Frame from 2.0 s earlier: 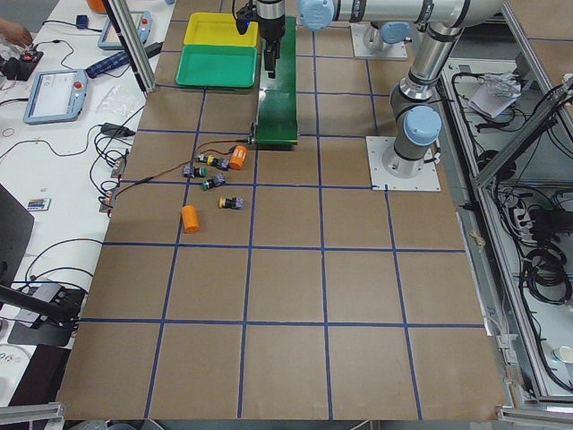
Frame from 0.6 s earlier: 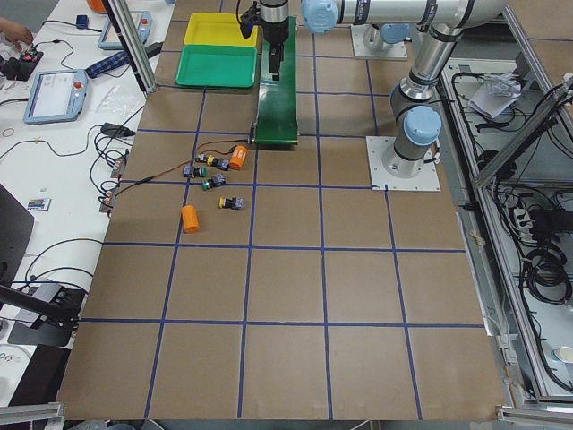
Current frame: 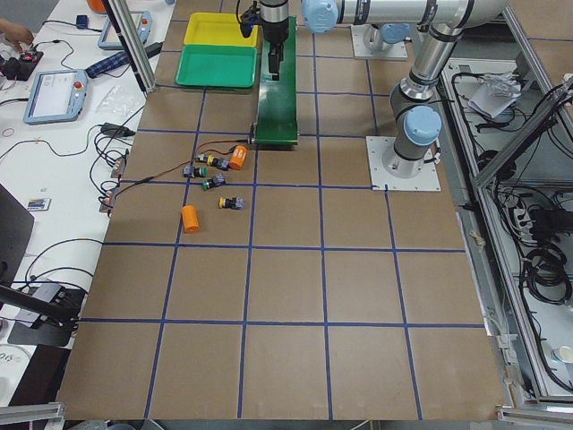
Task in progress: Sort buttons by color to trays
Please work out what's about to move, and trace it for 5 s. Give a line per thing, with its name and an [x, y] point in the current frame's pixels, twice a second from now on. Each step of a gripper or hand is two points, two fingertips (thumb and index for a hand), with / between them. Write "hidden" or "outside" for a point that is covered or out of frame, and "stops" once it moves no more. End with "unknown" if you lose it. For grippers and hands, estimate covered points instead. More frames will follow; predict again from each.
human hand: [21, 49]/[30, 45] [20, 50]/[30, 45] [18, 50]/[30, 45] [20, 49]/[31, 44] [22, 48]/[32, 43] [23, 47]/[33, 42] [24, 46]/[34, 41] [28, 43]/[35, 38] [31, 39]/[37, 35] stops
robot's left gripper: [276, 81]/[280, 63] [276, 81]/[280, 63] [276, 82]/[280, 64] [274, 93]/[276, 74] [260, 119]/[260, 100] [235, 160]/[234, 140] [207, 196]/[206, 174] [192, 216]/[191, 193] [186, 221]/[185, 199] [188, 224]/[187, 202] [189, 226]/[188, 204]

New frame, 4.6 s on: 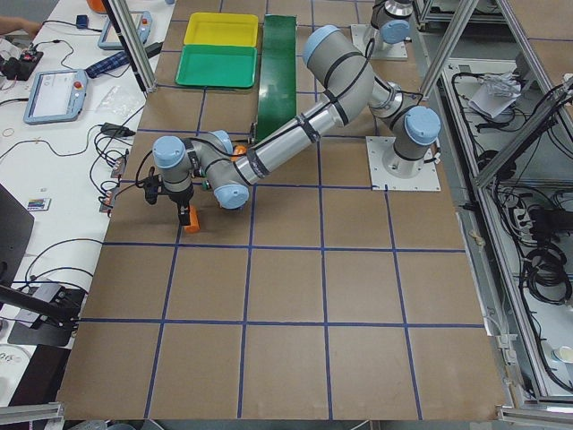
plain orange cylinder: [190, 219] [190, 219] [190, 219] [190, 219] [191, 219] [192, 218] [192, 217] [195, 212] [221, 180] [247, 147] [267, 123]
robot's left gripper: [188, 225]/[187, 202] [189, 226]/[188, 204] [190, 227]/[189, 205] [188, 227]/[187, 205] [186, 228]/[185, 206] [188, 229]/[187, 207] [190, 229]/[189, 208] [191, 208]/[191, 188] [219, 150]/[221, 131] [245, 131]/[249, 113] [264, 134]/[268, 117]

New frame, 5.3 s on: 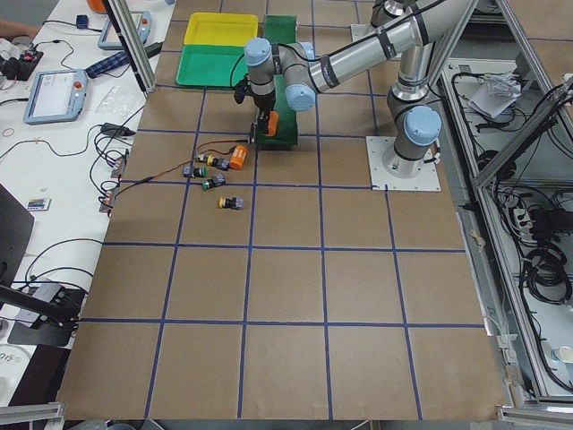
robot's left gripper: [267, 134]/[272, 117] [273, 136]/[277, 120] [274, 135]/[278, 117] [268, 130]/[273, 112] [247, 131]/[252, 113] [230, 150]/[236, 131] [220, 161]/[226, 142] [222, 163]/[226, 144] [226, 164]/[230, 146] stops

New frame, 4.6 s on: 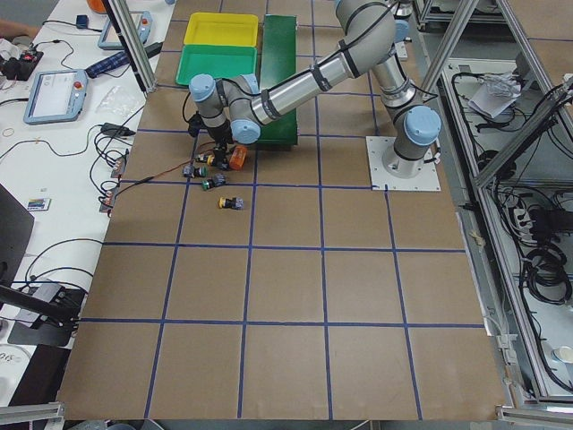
orange cylinder with white print: [237, 158] [238, 158] [239, 158] [240, 158] [240, 158] [241, 157] [238, 155] [237, 152] [254, 138] [270, 125] [273, 123]
human hand: [31, 39]/[38, 35] [31, 39]/[38, 35] [31, 39]/[38, 35] [31, 39]/[38, 35] [31, 39]/[38, 35] [31, 39]/[38, 35] [31, 39]/[38, 35] [32, 38]/[38, 34] [33, 35]/[40, 30] [35, 33]/[42, 25] [35, 32]/[42, 24]
robot's left gripper: [227, 164]/[231, 145] [228, 166]/[233, 148] [231, 166]/[236, 148] [234, 166]/[238, 148] [234, 164]/[238, 146] [235, 167]/[240, 148] [235, 166]/[239, 150] [230, 160]/[235, 143] [245, 136]/[249, 118] [267, 132]/[269, 115] [269, 130]/[272, 114]

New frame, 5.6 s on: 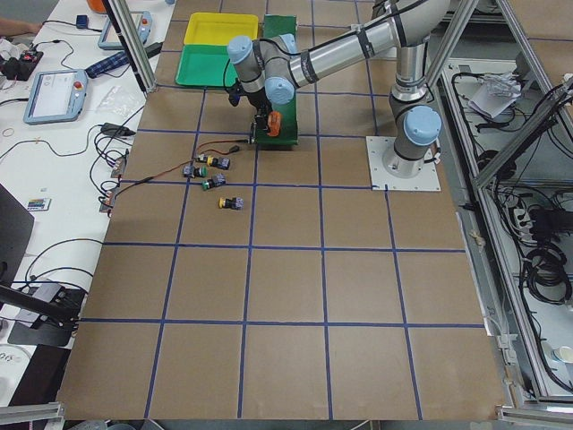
plain orange cylinder: hidden hidden hidden [278, 66] [278, 63] [278, 60] [278, 58] [278, 56] [278, 53] stops
orange cylinder with white print: [274, 124] [274, 122] [275, 120] [275, 118] [275, 115] [275, 112] [275, 108] [275, 105] [276, 103] hidden hidden
yellow push button: [231, 203] [231, 203] [231, 203] [231, 203] [231, 203] [231, 203] [231, 203] [231, 203] [231, 199] [232, 179] [233, 160]
robot's left gripper: [269, 133]/[271, 117] [268, 129]/[271, 111] [269, 110]/[272, 92] [260, 127]/[262, 106] [242, 172]/[244, 150] [233, 193]/[235, 171] [237, 205]/[238, 184] [239, 210]/[240, 190] [238, 209]/[240, 197] [238, 202]/[240, 193] [242, 162]/[243, 154]

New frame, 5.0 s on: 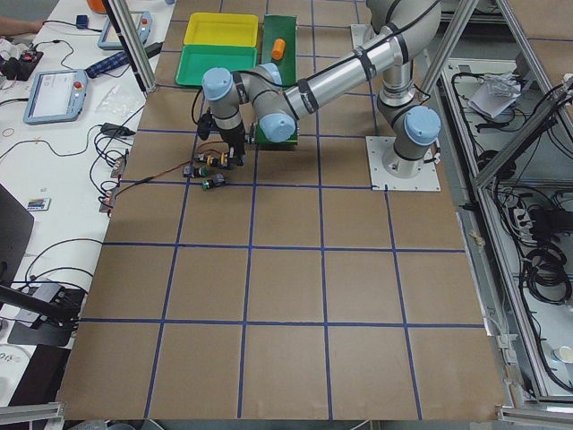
plain orange cylinder: [278, 49] [278, 47] [278, 44] [278, 42] [278, 39] [278, 37] [278, 35] [278, 33] [278, 30] stops
orange cylinder with white print: hidden hidden hidden [277, 89] hidden hidden hidden [277, 77] [277, 75] [277, 72] [277, 70]
yellow push button: [233, 159] [246, 148] [260, 137] [271, 127] [272, 125] [272, 123] [272, 120] [272, 116] [273, 113] [273, 110] [274, 107]
robot's left gripper: [242, 160]/[244, 151] [267, 134]/[269, 126] [273, 131]/[276, 123] [278, 133]/[280, 125] [273, 134]/[277, 115] [244, 140]/[246, 120] [224, 179]/[225, 158] [224, 196]/[224, 175] [225, 192]/[222, 171] stops

